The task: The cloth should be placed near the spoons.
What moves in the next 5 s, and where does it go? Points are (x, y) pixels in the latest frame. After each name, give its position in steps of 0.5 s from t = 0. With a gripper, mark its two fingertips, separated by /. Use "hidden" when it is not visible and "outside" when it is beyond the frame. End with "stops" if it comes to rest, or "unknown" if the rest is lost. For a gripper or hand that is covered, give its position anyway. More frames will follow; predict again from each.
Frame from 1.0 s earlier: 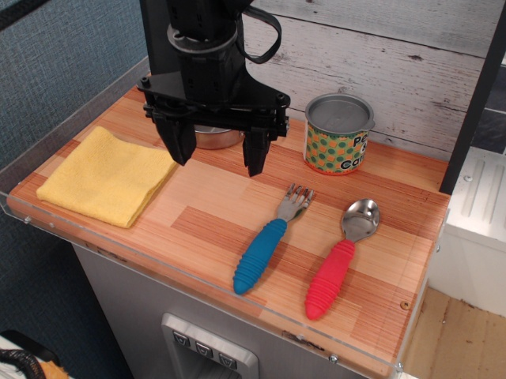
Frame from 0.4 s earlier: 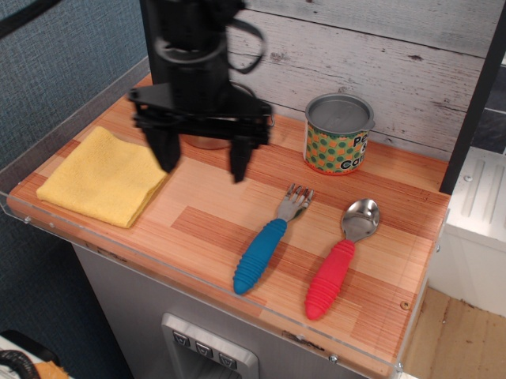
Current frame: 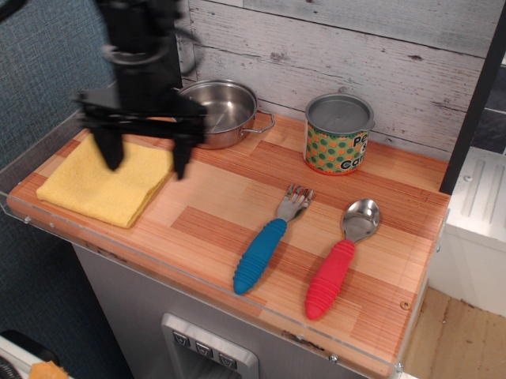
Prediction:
yellow folded cloth: (108, 178) (108, 178) (108, 178) (108, 178) (109, 179) (145, 193) (176, 203) (192, 209) (198, 214) (198, 219) (202, 221)
black robot gripper: (113, 169)/(179, 178) (79, 162)/(120, 167) (90, 164)/(100, 167) (102, 178)/(109, 180) (103, 181)/(111, 182) (139, 193)/(148, 195) (168, 202)/(177, 205) (185, 208)/(195, 210) (191, 213)/(199, 216) (178, 208)/(203, 214) (159, 195)/(210, 205)

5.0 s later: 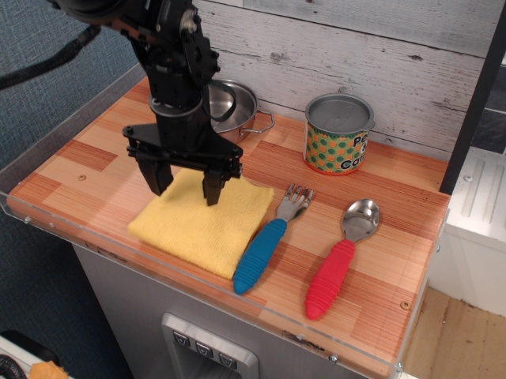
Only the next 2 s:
black robot gripper: (159, 195)/(210, 205) (149, 179)/(207, 192) (137, 163)/(196, 175) (129, 139)/(189, 147) (121, 109)/(181, 110)

